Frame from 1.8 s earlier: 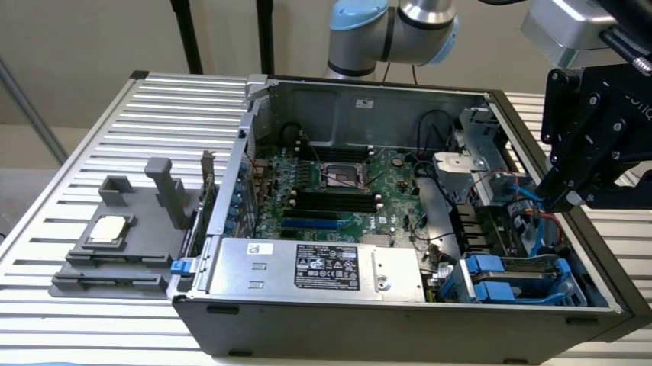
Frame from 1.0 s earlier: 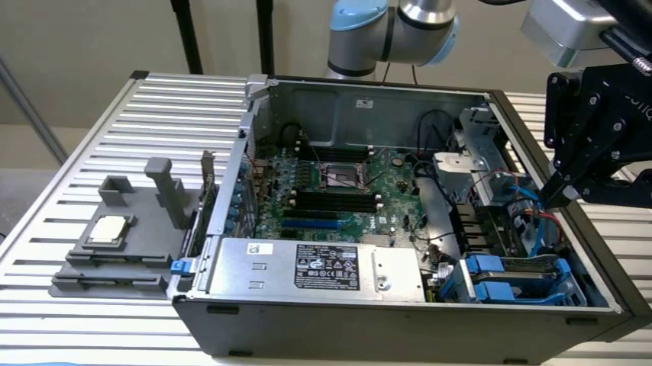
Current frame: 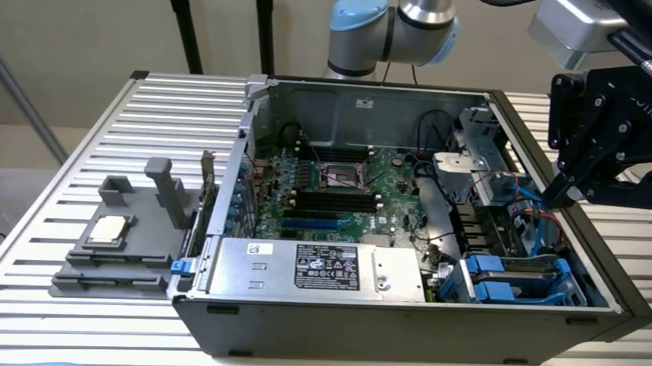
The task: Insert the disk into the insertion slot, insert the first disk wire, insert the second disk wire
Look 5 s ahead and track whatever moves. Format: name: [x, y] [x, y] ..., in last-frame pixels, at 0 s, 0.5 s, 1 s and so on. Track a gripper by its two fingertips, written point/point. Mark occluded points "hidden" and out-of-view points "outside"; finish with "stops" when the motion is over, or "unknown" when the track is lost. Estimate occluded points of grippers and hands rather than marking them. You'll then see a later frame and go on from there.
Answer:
gripper: [556, 200]/[557, 200] [575, 204]/[575, 205] [592, 211]/[592, 212] [596, 218]/[596, 218] [589, 223]/[589, 224] [583, 228]/[583, 229] [575, 231]/[575, 231] [562, 228]/[562, 229] [550, 225]/[550, 225] [543, 223]/[547, 230] [533, 219]/[543, 236]

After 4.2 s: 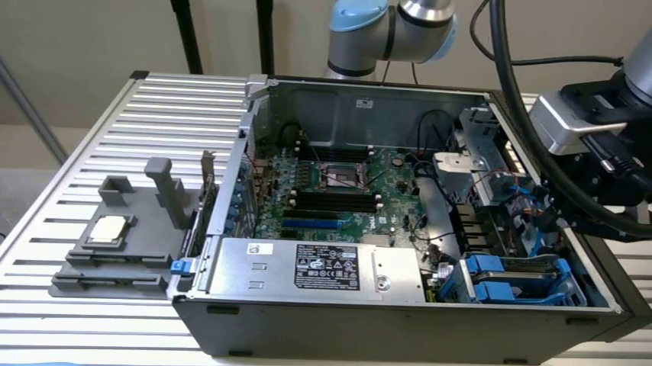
gripper: [547, 225]/[547, 225] [540, 221]/[547, 233] [529, 219]/[539, 236] [524, 221]/[534, 238] [530, 232]/[541, 250] [537, 240]/[548, 258] [548, 244]/[559, 262] [545, 247]/[555, 265] [545, 248]/[555, 266] [547, 252]/[551, 260] [543, 251]/[546, 257]

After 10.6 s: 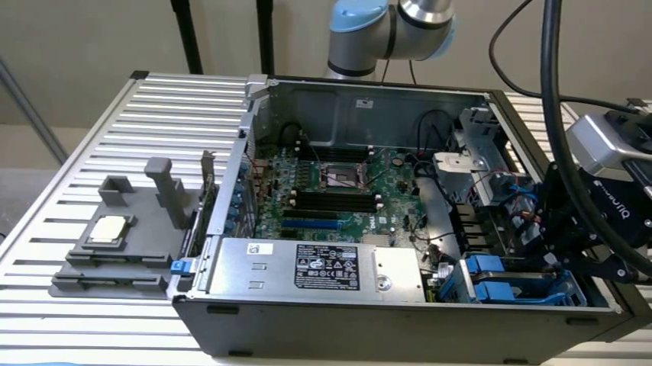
gripper: [528, 254]/[531, 260] [528, 254]/[530, 260] [528, 254]/[530, 260] [528, 254]/[531, 260] [527, 255]/[530, 261] [526, 257]/[529, 263] [526, 258]/[528, 263] [528, 251]/[534, 263] [530, 246]/[536, 259] [513, 245]/[519, 258] [496, 247]/[499, 255]

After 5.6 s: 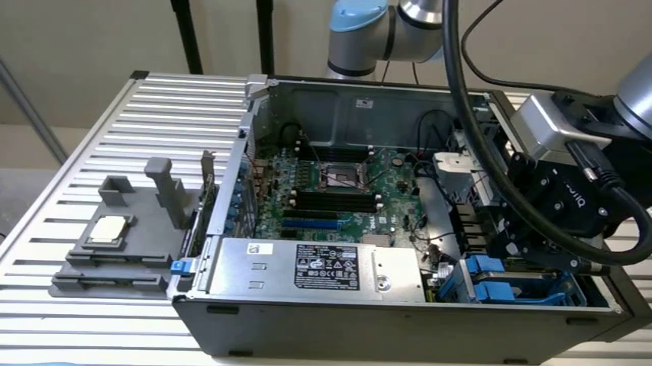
gripper: [495, 251]/[496, 251] [496, 251]/[496, 251] [496, 251]/[496, 252] [496, 248]/[496, 249] [501, 236]/[502, 237] [501, 223]/[505, 232] [501, 211]/[512, 235] [506, 208]/[517, 235] [510, 204]/[522, 230] [514, 199]/[526, 225] [517, 192]/[530, 218]

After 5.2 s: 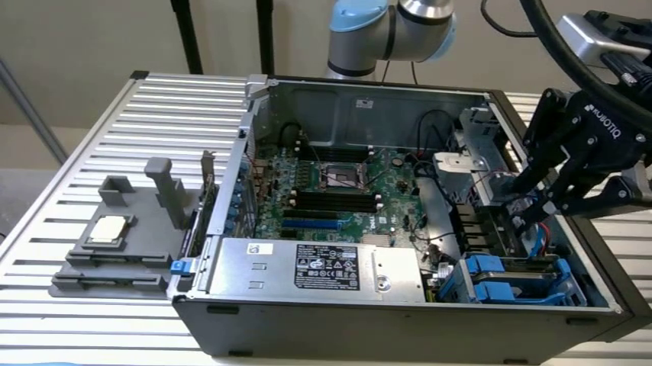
gripper: [519, 189]/[531, 215] [522, 182]/[535, 207] [526, 177]/[539, 201] [528, 172]/[541, 197] [526, 168]/[538, 190] [529, 173]/[536, 185] [530, 174]/[537, 186] [531, 172]/[538, 185] [530, 170]/[540, 188] [530, 173]/[540, 192] [529, 180]/[539, 198]

